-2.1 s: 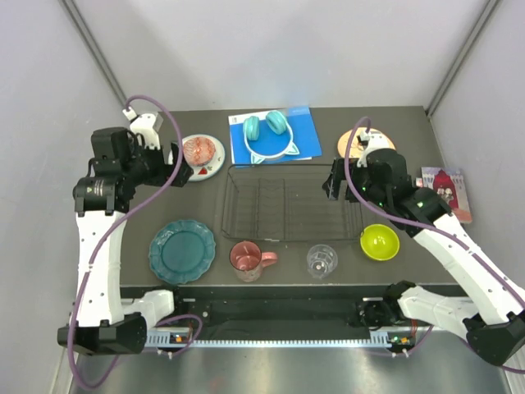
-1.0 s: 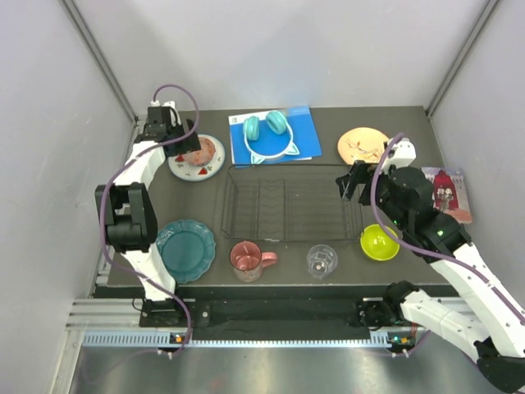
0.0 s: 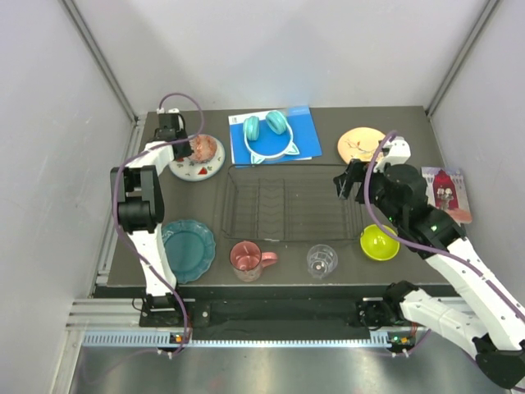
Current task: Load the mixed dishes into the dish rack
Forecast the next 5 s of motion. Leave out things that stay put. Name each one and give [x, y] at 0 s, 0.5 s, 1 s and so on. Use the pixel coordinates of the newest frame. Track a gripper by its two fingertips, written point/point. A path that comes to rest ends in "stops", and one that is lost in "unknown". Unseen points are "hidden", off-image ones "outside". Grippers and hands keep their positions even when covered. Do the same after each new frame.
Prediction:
red and blue patterned bowl: [201, 149] [207, 153] [224, 156] hidden hidden [239, 177] [242, 184] [243, 188] stops
robot's left gripper: [186, 154]/[188, 153] [187, 157]/[188, 156] [203, 144]/[205, 144] [215, 153]/[216, 154] [230, 163]/[230, 164] [237, 165]/[238, 166] [239, 171]/[240, 172] [235, 165]/[244, 185] [231, 146]/[248, 167] [187, 117]/[218, 133] [172, 116]/[204, 130]
robot's right gripper: [336, 178]/[364, 178] [342, 177]/[370, 177] [345, 180]/[372, 180] [359, 183]/[385, 185] [359, 188]/[385, 191] [366, 193]/[391, 196] [370, 195]/[395, 198] [370, 195]/[396, 198] [371, 207]/[404, 213] [368, 244]/[399, 246] [341, 260]/[369, 253]

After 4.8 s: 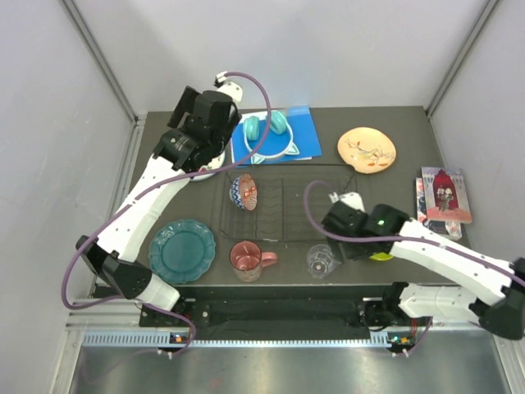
lime green bowl: [380, 242] hidden [379, 243] [379, 243] [377, 249] [379, 255] [350, 249] [303, 216] [250, 199] [234, 212] [238, 213]
robot's left gripper: [179, 116]/[210, 131] [170, 117]/[203, 131] [171, 119]/[203, 133] [167, 122]/[200, 136] [168, 122]/[200, 136] [170, 125]/[202, 138] [171, 127]/[203, 141] [165, 153]/[195, 163] [164, 169]/[193, 172] stops
robot's right gripper: [342, 257]/[370, 248] [345, 254]/[372, 252] [354, 247]/[381, 252] [351, 242]/[377, 247] [355, 250]/[365, 252] [362, 253]/[363, 253] [333, 246]/[333, 246] [307, 212]/[308, 212] [237, 202]/[237, 202] [233, 210]/[233, 210] [237, 209]/[238, 210]

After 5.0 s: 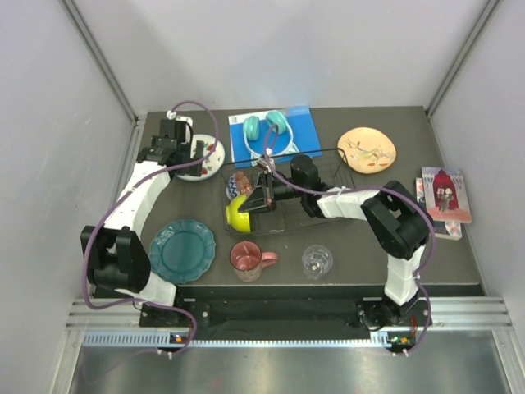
lime green bowl: [239, 213] [248, 217] [245, 218] stops
robot's left gripper: [164, 168]/[193, 171] [164, 168]/[193, 171] [168, 165]/[198, 166] [175, 167]/[204, 168] [186, 172]/[214, 173] [201, 179]/[227, 181] [204, 166]/[230, 168] [152, 160]/[178, 153] [165, 168]/[186, 158] [166, 161]/[184, 151] [174, 155]/[176, 154]
robot's right gripper: [239, 210]/[239, 211] [247, 216]/[248, 217] [251, 217]/[263, 218] [332, 164]/[351, 166] [348, 200]/[367, 203] [348, 222]/[366, 226] [341, 225]/[368, 231] [356, 199]/[387, 210] [364, 194]/[393, 207] [357, 194]/[386, 204] [354, 194]/[384, 204]

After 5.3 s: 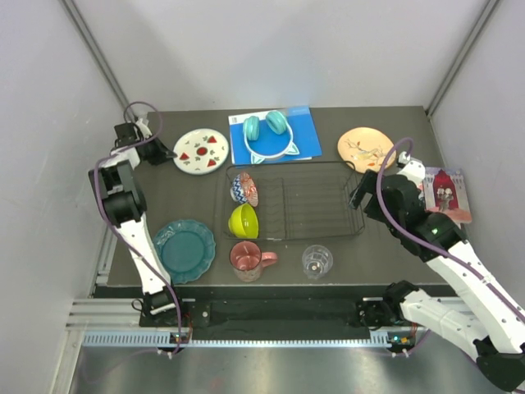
white watermelon-pattern plate: [201, 151] [200, 171] [191, 158] [187, 150] [212, 146] [240, 156] [263, 163] [268, 160] [270, 158] [273, 153] [275, 151]
robot's left gripper: [175, 156]/[175, 156] [173, 169]/[173, 169] [163, 159]/[163, 159] [153, 147]/[153, 147] [177, 135]/[177, 135] [227, 139]/[227, 139] [248, 135]/[248, 135] [264, 127]/[264, 127] [270, 135]/[270, 135] [276, 141]/[276, 141] [278, 143]/[278, 143]
robot's right gripper: [353, 194]/[382, 204] [347, 199]/[375, 208] [347, 200]/[375, 208] [350, 201]/[377, 209] [353, 201]/[381, 209] [356, 204]/[383, 213] [359, 205]/[386, 214] [362, 207]/[389, 216] stops

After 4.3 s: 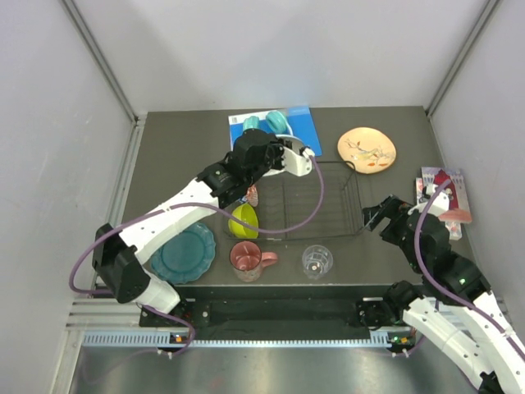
white watermelon-pattern plate: [272, 154] [274, 152] [276, 150] [276, 150] [270, 166] [273, 172] [274, 176] [273, 182] [274, 182] [276, 179] [273, 183]
robot's left gripper: [273, 136]/[273, 136] [278, 143]/[278, 143] [280, 137]/[280, 137] [275, 136]/[275, 136] [273, 153]/[273, 153] [277, 160]/[277, 160] [279, 166]/[279, 166] [278, 167]/[278, 174] [278, 143]/[278, 168] [274, 137]/[274, 164] [267, 149]/[268, 175]
robot's right gripper: [365, 209]/[391, 219] [365, 209]/[391, 219] [366, 209]/[391, 220] [366, 210]/[392, 221] [366, 210]/[392, 221] [366, 210]/[392, 220] [366, 210]/[392, 220] [368, 207]/[394, 218] [373, 199]/[401, 214] [371, 180]/[394, 202] [376, 174]/[396, 196]

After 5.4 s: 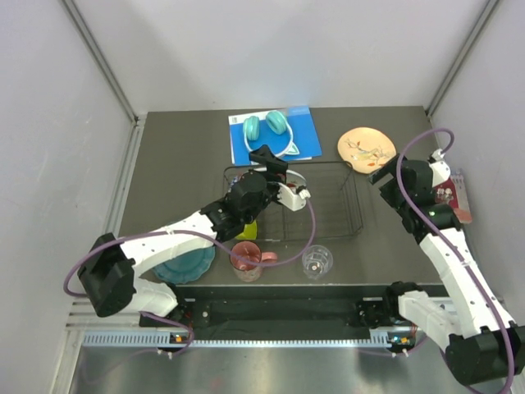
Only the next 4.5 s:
peach bird-pattern plate: [367, 150] [367, 150] [367, 150] [367, 150] [367, 150] [367, 150] [366, 149] [369, 150] [384, 129] [349, 136]
robot's left gripper: [267, 147]/[268, 173] [263, 144]/[266, 172] [261, 114]/[271, 140] [202, 76]/[233, 100] [164, 116]/[195, 135] [159, 121]/[191, 139] [158, 123]/[190, 141] [158, 141]/[188, 158] [160, 157]/[190, 172] [157, 158]/[188, 170]
robot's right gripper: [374, 174]/[394, 196] [370, 175]/[391, 196] [372, 173]/[392, 195] [372, 174]/[386, 197] [370, 156]/[380, 178] [371, 156]/[378, 174] [373, 169]/[374, 173] [379, 165]/[379, 166] [402, 139]/[402, 139] [388, 132]/[389, 132]

